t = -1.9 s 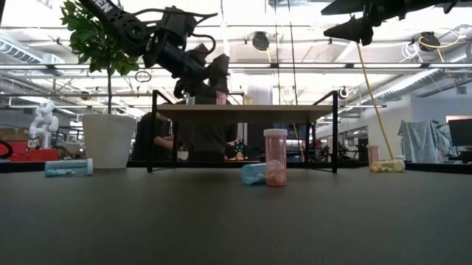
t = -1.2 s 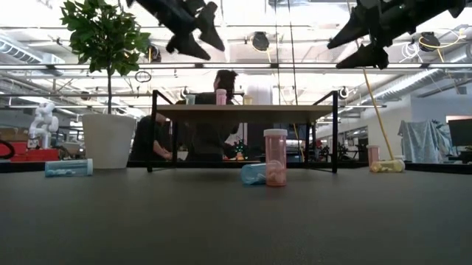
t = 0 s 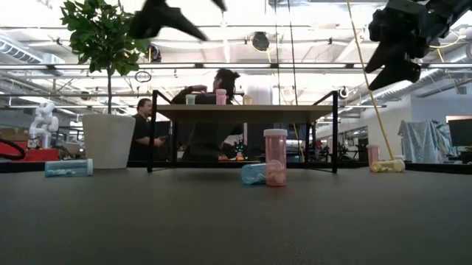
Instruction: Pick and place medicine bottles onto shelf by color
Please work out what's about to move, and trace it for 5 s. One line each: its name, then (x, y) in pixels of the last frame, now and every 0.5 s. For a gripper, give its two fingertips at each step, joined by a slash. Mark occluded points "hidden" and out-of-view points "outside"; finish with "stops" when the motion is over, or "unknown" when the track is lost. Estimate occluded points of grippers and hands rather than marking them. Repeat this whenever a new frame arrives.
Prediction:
salmon-pink pill bottle: (276, 158) (276, 158) (276, 158) (276, 158) (276, 158) (275, 157) (289, 91) (282, 70) (271, 60) (266, 62) (269, 80)
left gripper: (207, 40)/(226, 11) (259, 95)/(285, 65) (283, 120)/(310, 94) (281, 129)/(305, 111) (274, 141)/(296, 131) (273, 142)/(288, 139) (282, 82)/(300, 73) (276, 64)/(291, 55) (267, 56)/(277, 49) (263, 58)/(270, 53) (266, 75)/(274, 71)
right gripper: (364, 71)/(369, 89) (379, 74)/(380, 95) (386, 77)/(386, 99) (387, 79)/(387, 100) (386, 79)/(387, 101) (385, 79)/(386, 101) (365, 52)/(364, 78) (345, 58)/(347, 80) (325, 71)/(333, 88) (313, 78)/(324, 93) (314, 76)/(325, 91)

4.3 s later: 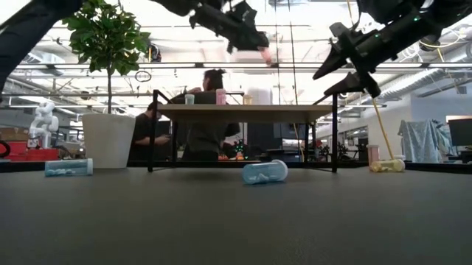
salmon-pink pill bottle: (265, 54) (268, 72) (272, 88) (272, 96) (271, 101) stops
left gripper: (261, 51)/(268, 46) (265, 68)/(272, 64) (270, 83)/(277, 81) (271, 92)/(278, 90) (270, 97)/(277, 96) (268, 98)/(276, 97) (267, 98)/(276, 97) (252, 62)/(261, 58) (208, 25)/(221, 17) (153, 0)/(163, 4) (80, 74)/(101, 71)
right gripper: (313, 79)/(324, 93) (314, 77)/(325, 92) (315, 75)/(326, 91) (313, 72)/(324, 88) (313, 70)/(323, 86) (313, 70)/(323, 86) (313, 70)/(323, 86) (311, 66)/(321, 83) (310, 32)/(312, 53) (319, 0)/(314, 7) (328, 0)/(323, 10)

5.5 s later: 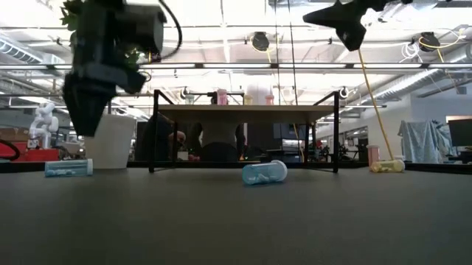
blue pill bottle: (69, 168) (68, 168) (68, 168) (81, 156) (189, 46) hidden hidden hidden hidden hidden hidden
left gripper: (83, 135)/(91, 137) (83, 166)/(88, 163) (86, 177)/(89, 173) (100, 166)/(104, 159) (193, 54)/(198, 38) (237, 0)/(233, 0) outside outside (245, 0)/(242, 0) stops
right gripper: (306, 0)/(302, 18) (288, 7)/(290, 30) (279, 15)/(282, 41) (284, 24)/(286, 52) (296, 18)/(297, 53) (277, 0)/(274, 25) (262, 0)/(260, 0) (258, 0)/(257, 0) stops

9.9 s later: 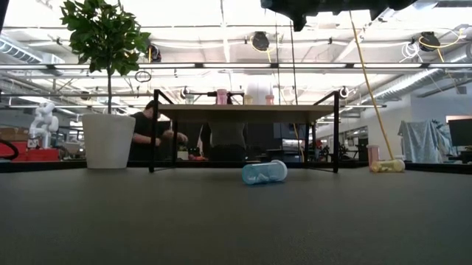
blue pill bottle: (266, 1) (243, 18) (223, 37) (210, 60) (196, 83) (188, 98) stops
left gripper: outside outside (223, 31)/(230, 23) (208, 56)/(217, 51) (194, 82)/(203, 78) (182, 89)/(192, 85) (157, 65)/(166, 59) (131, 38)/(140, 32) (215, 24)/(221, 18) (300, 11)/(303, 4) outside
right gripper: (260, 0)/(261, 6) (261, 7)/(264, 20) (263, 15)/(267, 31) (264, 25)/(269, 40) (266, 35)/(272, 48) (273, 37)/(280, 50) (285, 33)/(293, 48) (303, 42)/(311, 57) (357, 59)/(363, 71) (411, 76)/(415, 84) (405, 93)/(417, 97)

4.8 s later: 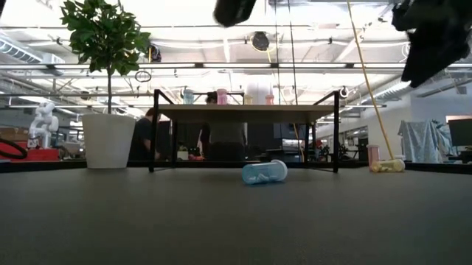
yellow pill bottle: (388, 166) (388, 166) (388, 166) (388, 166) (388, 166) (388, 166) (388, 166) (388, 166) (386, 162) (380, 152) (368, 107)
left gripper: outside outside outside (269, 24)/(282, 5) (224, 34)/(232, 24) (227, 40)/(233, 33) (222, 44)/(227, 36) (222, 44)/(226, 37) (221, 45)/(227, 38) (222, 44)/(229, 37) (208, 4)/(214, 0)
right gripper: (403, 80)/(413, 87) (409, 113)/(423, 113) (392, 138)/(403, 135) (395, 139)/(399, 141) (391, 121)/(408, 122) (381, 142)/(406, 145) (382, 155)/(402, 162) (390, 163)/(404, 172) (387, 159)/(399, 168) (379, 147)/(388, 155) (363, 102)/(373, 109)

